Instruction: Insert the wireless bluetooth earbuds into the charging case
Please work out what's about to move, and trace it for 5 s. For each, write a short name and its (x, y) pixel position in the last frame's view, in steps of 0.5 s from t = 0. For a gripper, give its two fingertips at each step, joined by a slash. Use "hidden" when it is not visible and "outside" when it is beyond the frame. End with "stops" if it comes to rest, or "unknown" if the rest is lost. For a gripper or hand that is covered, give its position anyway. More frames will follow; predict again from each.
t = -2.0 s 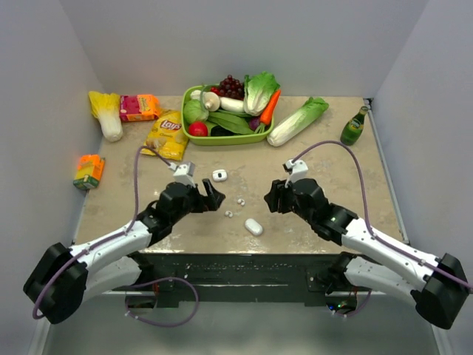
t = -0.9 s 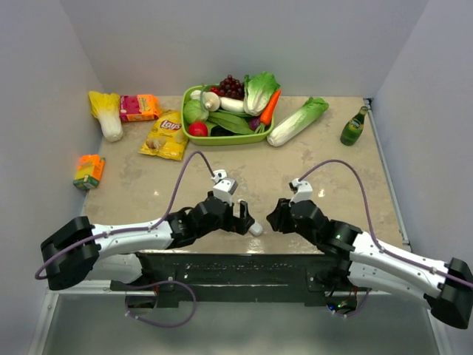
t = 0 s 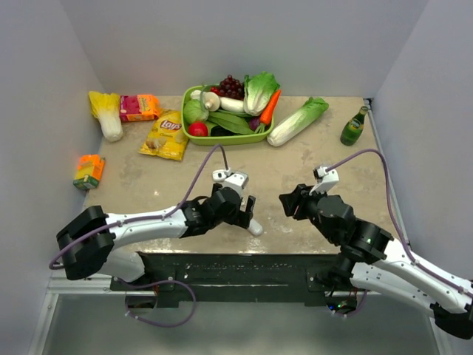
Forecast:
white oval charging case: (253, 227) hidden hidden hidden hidden hidden (234, 198) stops
robot's left gripper: (229, 206)/(252, 215) (244, 216)/(263, 233) (243, 219)/(262, 235) (247, 221)/(261, 234) (242, 206)/(258, 218) (226, 192)/(242, 209) (227, 188)/(243, 207) stops
robot's right gripper: (280, 195)/(291, 193) (281, 193)/(292, 192) (281, 193)/(292, 192) (281, 193)/(292, 192) (283, 184)/(296, 182) (258, 176)/(275, 170) (233, 191)/(250, 180) (228, 195)/(245, 183) (231, 194)/(248, 182) (237, 188)/(255, 177) (233, 191)/(248, 180)

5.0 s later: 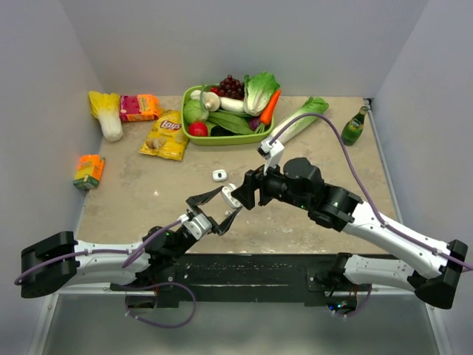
white oval charging case: (231, 196) (231, 195) (234, 195) (237, 188) (243, 192) (246, 202) (245, 205) (245, 206) (239, 205) (218, 198) (211, 195)
robot's left gripper: (225, 187)/(241, 205) (224, 186)/(240, 205) (225, 186)/(241, 205) (225, 186)/(246, 207) (226, 187)/(240, 210) (249, 198)/(251, 222) (251, 204)/(251, 218) (251, 208)/(251, 216) (247, 208)/(248, 215) (218, 197)/(221, 203) (215, 197)/(219, 202)
robot's right gripper: (232, 192)/(247, 181) (231, 192)/(240, 185) (236, 189)/(238, 188) (243, 183)/(244, 181) (253, 180)/(255, 177) (249, 195)/(250, 192) (247, 198)/(248, 195) (246, 199)/(247, 196) (245, 190)/(259, 174) (251, 204)/(260, 199) (242, 198)/(253, 194)

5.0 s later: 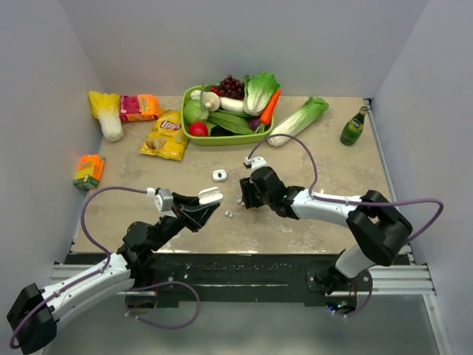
robot's right gripper: (243, 198)/(253, 194) (239, 196)/(249, 192) (240, 196)/(249, 192) (242, 197)/(250, 194) (240, 200)/(248, 196) (238, 202)/(243, 198) (239, 201)/(239, 201) (240, 204)/(243, 203) (243, 201)/(248, 199) stops

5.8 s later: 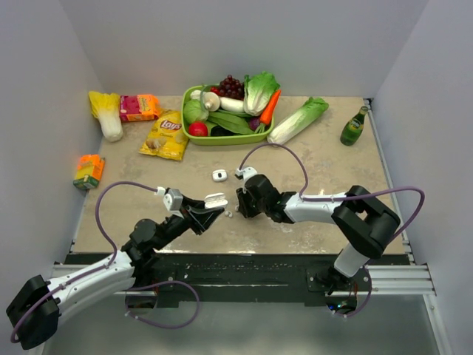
white oval charging case: (216, 201) (215, 200) (215, 200) (215, 200) (215, 200) (215, 200) (215, 200) (215, 200) (216, 200) (217, 197) (223, 190)
white earbud one: (238, 209) (239, 208) (242, 207) (242, 207) (241, 208) (239, 208) (238, 209) (240, 210) (243, 211) (252, 190) (253, 186)
robot's left gripper: (219, 203)/(223, 208) (219, 202)/(223, 207) (219, 202)/(223, 207) (219, 202)/(223, 207) (219, 202)/(223, 207) (219, 202)/(223, 207) (219, 202)/(223, 207) (219, 202)/(223, 207) (219, 202)/(223, 207) (220, 199)/(224, 204) (225, 187)/(228, 193)
robot's right gripper: (240, 209)/(243, 207) (243, 207)/(243, 207) (241, 207)/(248, 203) (242, 202)/(250, 199) (242, 205)/(250, 201) (240, 206)/(247, 203) (240, 207)/(244, 205) (241, 206)/(241, 206) (245, 208)/(245, 208) (255, 190)/(255, 190) (259, 181)/(259, 181)

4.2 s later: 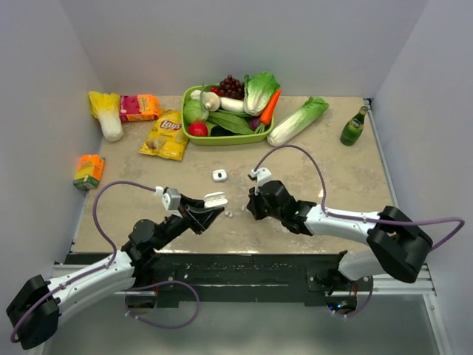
white oval charging case: (216, 200) (220, 194) (227, 189) (234, 193) (240, 194) (242, 195) (242, 196) (241, 194) (241, 191) (241, 188) (233, 189)
white earbud one: (245, 209) (254, 184) (252, 187) (247, 191) (245, 194) (246, 195) (247, 193) (247, 193) (248, 192) (248, 190) (239, 192)
robot's left gripper: (219, 202)/(223, 207) (222, 193)/(226, 198) (233, 190)/(236, 196) (243, 196)/(245, 203) (245, 196)/(246, 203) (247, 197)/(248, 204) (247, 198)/(248, 205) (247, 196)/(247, 204) (246, 194)/(247, 201) (247, 190)/(248, 198) (243, 187)/(244, 195)
robot's right gripper: (248, 206)/(248, 206) (261, 175)/(261, 175) (256, 184)/(256, 184) (249, 188)/(249, 188) (248, 192)/(248, 192) (250, 191)/(250, 191) (251, 191)/(251, 191) (251, 189)/(251, 189) (252, 190)/(252, 190) (250, 190)/(252, 187) (265, 186)/(273, 179)

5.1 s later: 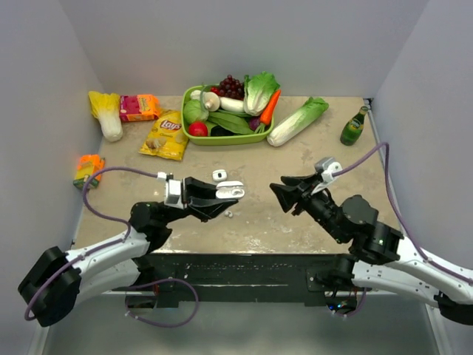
white oval charging case: (230, 190) (202, 202) (204, 203) (207, 203) stops
white earbud one: (236, 192) (209, 203) (211, 205) (214, 205) stops
robot's left gripper: (236, 190)/(237, 198) (209, 199)/(211, 208) (211, 202)/(213, 210) (214, 202)/(216, 210) stops
robot's right gripper: (268, 184)/(278, 178) (237, 221)/(242, 217) (230, 217)/(231, 216) (230, 215)/(230, 215) (231, 210)/(236, 207) (234, 206)/(241, 203) (229, 201)/(237, 197) (225, 214)/(232, 208) (226, 217)/(233, 211) stops

